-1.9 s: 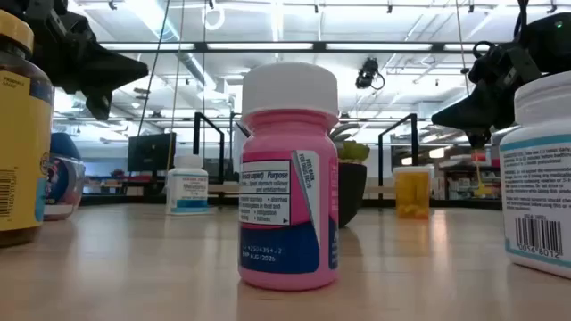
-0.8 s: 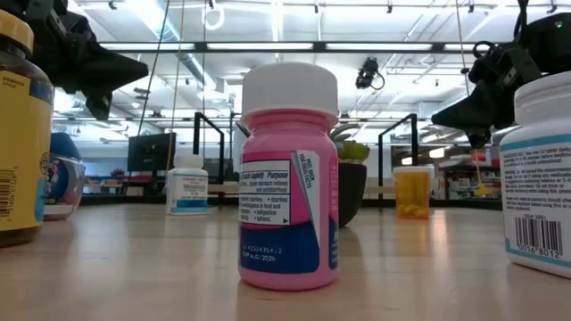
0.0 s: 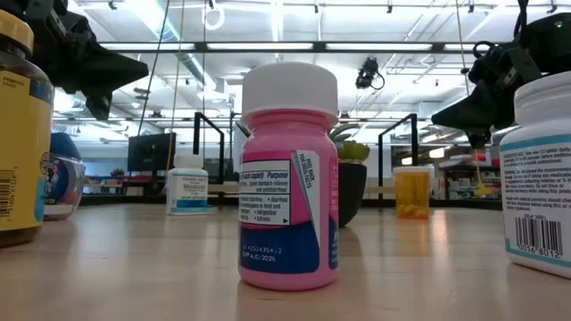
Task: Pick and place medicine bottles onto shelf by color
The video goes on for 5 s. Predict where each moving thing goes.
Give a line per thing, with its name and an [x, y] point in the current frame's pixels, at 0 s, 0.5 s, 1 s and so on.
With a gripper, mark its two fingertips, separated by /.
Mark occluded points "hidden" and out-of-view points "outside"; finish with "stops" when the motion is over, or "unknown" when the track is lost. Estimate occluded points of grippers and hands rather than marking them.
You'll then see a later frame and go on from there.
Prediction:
robot's left gripper: [148, 73]/[147, 68] [148, 72]/[147, 69] [148, 72]/[147, 69] [148, 62]/[147, 58] [147, 2]/outside outside outside outside outside outside outside
robot's right gripper: [431, 121]/[431, 122] [431, 121]/[431, 122] [431, 121]/[431, 122] [431, 121]/[431, 121] [431, 121]/[431, 122] [431, 121]/[431, 121] [423, 42]/[423, 43] [372, 21]/[372, 22] [342, 41]/[343, 41] [341, 28]/[341, 29] [355, 42]/[358, 49]

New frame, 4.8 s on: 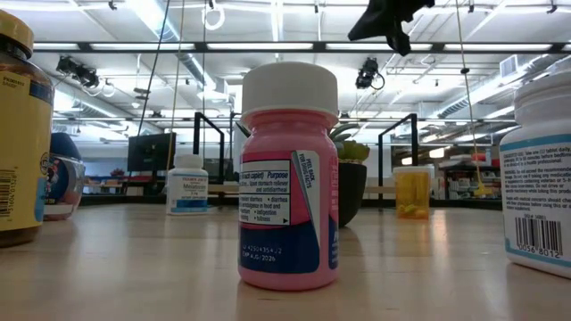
white melatonin bottle: [187, 185] [187, 185] [187, 185] [187, 185] [187, 185] [187, 185] [187, 185] [187, 184] [197, 173] [239, 126] [251, 116]
robot's left gripper: outside [233, 5]/outside [249, 47]/[257, 32] [227, 115]/[238, 108] [183, 156]/[194, 156] [184, 166]/[196, 168] [184, 166]/[196, 168] [185, 166]/[194, 168] [184, 166]/[192, 166] [243, 103]/[250, 99] [248, 101]/[248, 101]
robot's right gripper: [349, 38]/[350, 40] [367, 50]/[374, 65] [384, 58]/[394, 75] [405, 58]/[415, 75] stops

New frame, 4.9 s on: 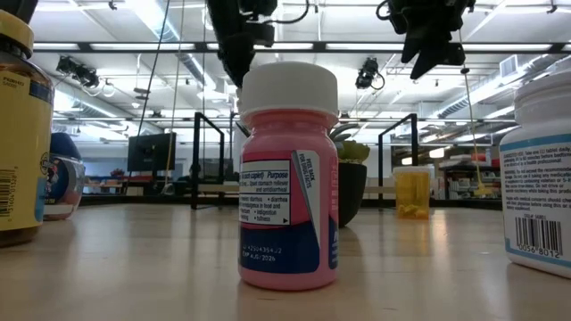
white melatonin bottle: [252, 111] [249, 134] [247, 156] [247, 158] [245, 165] stops
robot's left gripper: [247, 96]/[248, 95] [253, 130]/[251, 132] [247, 147]/[245, 149] [250, 150]/[249, 151] [245, 156]/[242, 158] [244, 156]/[240, 158] [242, 153]/[239, 155] [246, 131]/[244, 133] [263, 93]/[270, 86] [257, 24]/[265, 3] [118, 37]/[118, 10]
robot's right gripper: [404, 63]/[413, 78] [405, 63]/[412, 78] [405, 65]/[411, 79] [403, 67]/[411, 81] [402, 68]/[411, 81] [403, 68]/[411, 81] [403, 68]/[411, 81] [403, 68]/[410, 81] [407, 66]/[412, 80] [427, 61]/[429, 77] [427, 58]/[433, 73]

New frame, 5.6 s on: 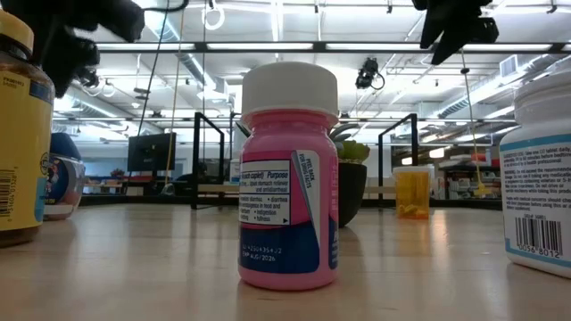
Tums bottle with blue cap: [56, 177] [56, 177] [56, 177] [56, 177] [56, 177] [117, 117] [208, 66] [246, 105] [237, 145] [237, 158] [232, 161]
robot's left gripper: [55, 99]/[31, 71] [45, 138]/[10, 114] [64, 139]/[37, 124] [41, 167]/[12, 161] [47, 168]/[25, 161] [81, 123]/[70, 112] [205, 52]/[206, 45] [247, 98]/[250, 96] [241, 138]/[239, 138] [237, 152]/[235, 150] [231, 157]/[229, 155]
robot's right gripper: [424, 50]/[435, 65] [434, 38]/[447, 56] [438, 41]/[448, 58] [439, 41]/[448, 58] [439, 41]/[448, 58] [457, 37]/[462, 56] [459, 24]/[461, 43] [457, 19]/[458, 37] [449, 24]/[452, 39] [446, 28]/[450, 41] [448, 29]/[451, 42]

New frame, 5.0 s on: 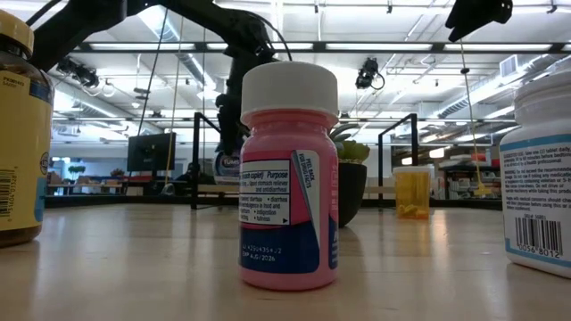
orange prescription bottle: [412, 193] [412, 193] [412, 193] [412, 193] [412, 193] [412, 193] [412, 193] [413, 193] [413, 193] [415, 193] [394, 172]
robot's left gripper: [231, 157]/[229, 155] [220, 156]/[218, 153] [241, 124]/[242, 122] [264, 82]/[273, 74] [261, 19]/outside outside outside outside stops
robot's right gripper: [448, 29]/[451, 42] [446, 30]/[450, 42] [446, 30]/[451, 42] [447, 46]/[453, 56] [439, 67]/[436, 77] [411, 108]/[405, 122] [411, 137]/[406, 149] [418, 156]/[422, 164] [420, 174]/[426, 176] [409, 177]/[417, 178] [406, 173]/[413, 175]

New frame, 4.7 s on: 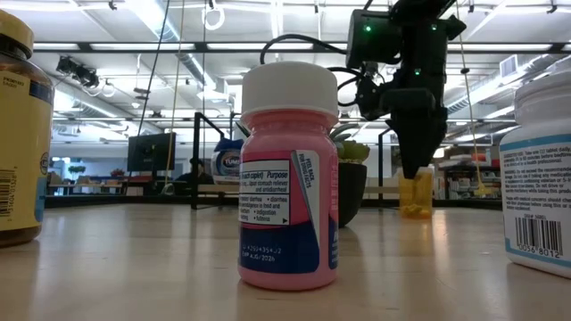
orange prescription bottle: [416, 193] [380, 157] [358, 136] hidden hidden hidden hidden [361, 169] stops
robot's right gripper: [411, 177]/[418, 178] [381, 153]/[390, 158] [349, 113]/[359, 120] [363, 124]/[367, 127] [355, 139]/[357, 140] [362, 154]/[361, 155] [361, 161]/[359, 162] [364, 164]/[362, 164] [368, 159]/[368, 159] [366, 121]/[368, 125] [385, 72]/[394, 88]

